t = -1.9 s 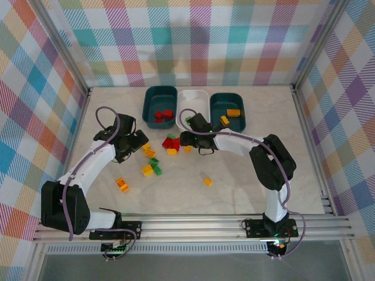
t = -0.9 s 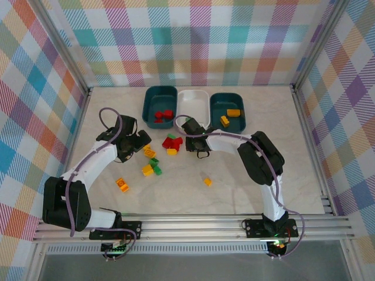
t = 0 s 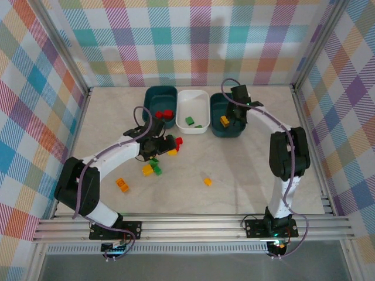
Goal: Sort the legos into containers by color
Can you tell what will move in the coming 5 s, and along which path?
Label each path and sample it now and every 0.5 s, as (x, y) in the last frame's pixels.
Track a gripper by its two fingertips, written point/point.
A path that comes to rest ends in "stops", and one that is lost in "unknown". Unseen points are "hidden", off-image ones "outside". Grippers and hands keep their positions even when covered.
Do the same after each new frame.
small yellow brick: (207, 181) (207, 181) (207, 182) (208, 182) hidden hidden (230, 121) hidden hidden hidden (228, 118)
robot's left gripper: (154, 154)/(172, 146) (156, 151)/(175, 143) (152, 147)/(170, 139) (147, 145)/(166, 136) (148, 147)/(167, 139) (138, 145)/(156, 133) (122, 158)/(135, 141) (120, 176)/(130, 158) (113, 182)/(124, 164) (122, 200)/(132, 184) (119, 200)/(130, 185)
robot's right gripper: (230, 112)/(236, 114) (229, 107)/(241, 110) (207, 164)/(219, 160) (203, 181)/(211, 177) (205, 184)/(210, 181) (204, 151)/(210, 149) (225, 113)/(231, 115) (223, 113)/(236, 116) (215, 141)/(227, 143) (216, 144)/(229, 146) (219, 142)/(232, 144)

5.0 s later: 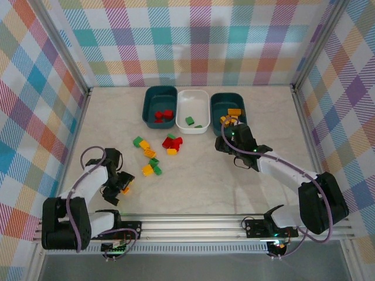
rounded yellow brick: (122, 188) (125, 183) hidden hidden (229, 124) (233, 128) hidden hidden hidden (233, 128) (233, 128)
green brick: (157, 170) (157, 170) (157, 170) (157, 170) (157, 170) (157, 170) (157, 170) (157, 170) (161, 168) (164, 165) (162, 165)
robot's left gripper: (119, 201)/(130, 185) (125, 187)/(129, 182) (173, 117)/(178, 114) (222, 111)/(228, 110) (223, 121)/(235, 118) (211, 98)/(229, 94) (137, 150)/(154, 140) (137, 178)/(147, 172) (145, 178)/(157, 171) (146, 171)/(159, 166) (144, 175)/(154, 170)
robot's right gripper: (219, 142)/(232, 144) (226, 139)/(239, 143) (256, 129)/(265, 140) (255, 134)/(263, 146) (255, 133)/(263, 144) (243, 132)/(253, 141) (208, 136)/(221, 139) (210, 142)/(224, 144) (213, 145)/(227, 147) (214, 148)/(229, 150) (215, 150)/(229, 153)

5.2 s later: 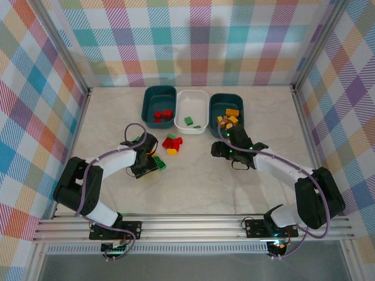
yellow square brick: hidden (145, 168) (142, 168) hidden hidden (224, 129) (217, 128) stops
robot's left gripper: (142, 174)/(152, 169) (136, 171)/(150, 165) (137, 170)/(145, 166) (161, 128)/(169, 124) (223, 115)/(230, 114) (221, 118)/(235, 116) (189, 130)/(205, 128) (164, 153)/(178, 153) (166, 153)/(176, 154) (170, 153)/(178, 153) (200, 130)/(208, 130)
robot's right gripper: (215, 150)/(229, 152) (215, 151)/(229, 153) (222, 137)/(237, 141) (251, 127)/(264, 137) (253, 135)/(265, 146) (252, 135)/(265, 146) (243, 142)/(256, 151) (230, 142)/(245, 149) (231, 142)/(245, 149) stops

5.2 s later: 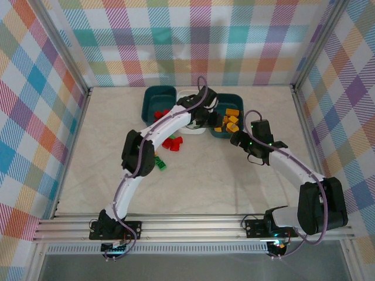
large red brick: (167, 143) (167, 143) (167, 143) (167, 143) (167, 144) (167, 145) (169, 146) (169, 146) hidden hidden (166, 110)
robot's left gripper: (212, 125)/(219, 125) (218, 122)/(227, 122) (218, 118)/(232, 117) (164, 129)/(178, 127) (151, 147)/(164, 146) (161, 146)/(173, 147) (164, 144)/(175, 144) (165, 148)/(175, 148) (164, 146)/(173, 146) (157, 112)/(165, 109) (158, 106)/(170, 102)
robot's right gripper: (235, 139)/(249, 146) (238, 138)/(252, 146) (238, 137)/(252, 145) (225, 138)/(239, 144) (221, 138)/(235, 144) (222, 138)/(236, 144) (223, 139)/(237, 144) (223, 139)/(238, 144) (223, 139)/(238, 145) (223, 139)/(238, 144) (219, 139)/(234, 144)

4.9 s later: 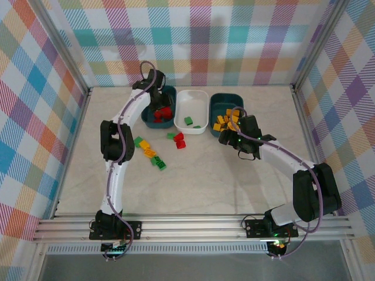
robot's left gripper: (159, 108)/(169, 105) (149, 116)/(164, 110) (126, 157)/(143, 146) (127, 159)/(143, 147) (127, 158)/(143, 146) (127, 162)/(143, 149) (128, 167)/(143, 154) (127, 167)/(143, 154) (128, 163)/(143, 151) stops
robot's right gripper: (222, 138)/(237, 143) (198, 136)/(214, 137) (178, 143)/(192, 142) (179, 144)/(188, 143) (180, 146)/(186, 145) (173, 135)/(180, 134) (160, 113)/(167, 113) (167, 107)/(173, 107) (163, 110)/(173, 110) (170, 127)/(184, 128) (172, 128)/(185, 132)

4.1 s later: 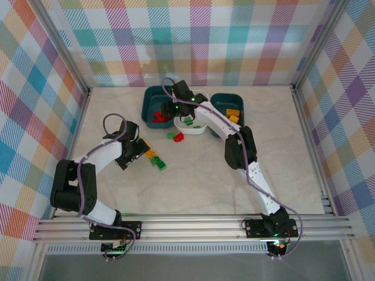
small red brick: (179, 137) (179, 137) (178, 138) (178, 138) (182, 144) (179, 147) (176, 153) hidden hidden hidden (178, 157)
robot's right gripper: (163, 112)/(174, 111) (170, 130)/(184, 132) (173, 129)/(186, 133) (177, 133)/(188, 136) (184, 138)/(191, 140) (177, 142)/(187, 144) (177, 149)/(186, 150) (173, 156)/(185, 152) (170, 162)/(184, 158) (172, 155)/(183, 155) (176, 154)/(181, 154)

